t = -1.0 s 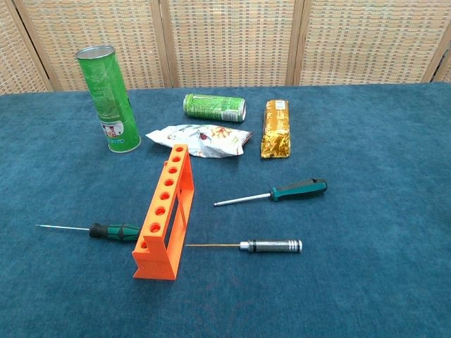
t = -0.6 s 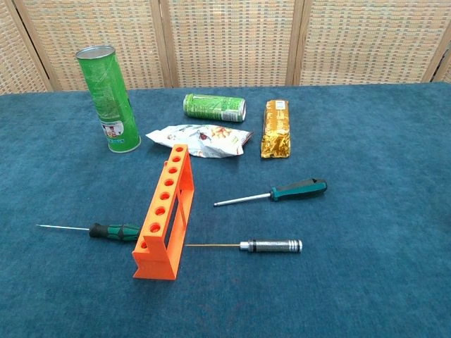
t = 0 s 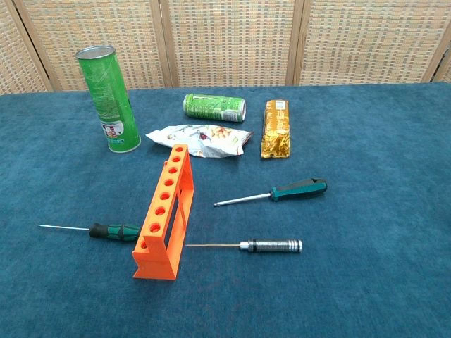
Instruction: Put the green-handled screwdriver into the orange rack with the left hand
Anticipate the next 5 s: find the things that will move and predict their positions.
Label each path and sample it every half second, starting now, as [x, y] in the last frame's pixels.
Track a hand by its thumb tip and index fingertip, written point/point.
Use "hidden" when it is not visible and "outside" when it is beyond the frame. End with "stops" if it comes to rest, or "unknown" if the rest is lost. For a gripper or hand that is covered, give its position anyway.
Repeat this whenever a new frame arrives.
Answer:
green and black screwdriver: [107, 231] [107, 231] [107, 231] [107, 231] [107, 231] [107, 231] [109, 232] [109, 231] [104, 193] [107, 119] [137, 74]
left robot hand: outside outside [17, 220]/[48, 155] [70, 232]/[92, 186] [90, 242]/[107, 203] [112, 240]/[125, 209] [118, 245]/[128, 217] [122, 242]/[128, 221] [115, 200]/[118, 180] [117, 119]/[112, 96] [147, 69]/[136, 47]

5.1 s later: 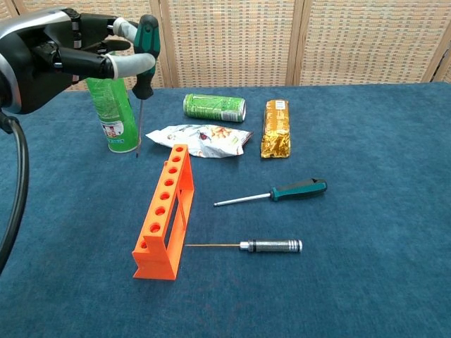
green and black screwdriver: [144, 66] [177, 69] [185, 85] [182, 105] [171, 125] [164, 142] [163, 156] [163, 150] [167, 154] stops
left robot hand: [154, 61]/[142, 39] [186, 63]/[175, 44] [194, 80]/[183, 60] [190, 101]/[179, 79] [175, 122]/[165, 98] [167, 140]/[157, 116] [166, 156]/[155, 132] [165, 151]/[154, 127] [156, 132]/[166, 113] [137, 81]/[150, 58] [95, 44]/[111, 15]

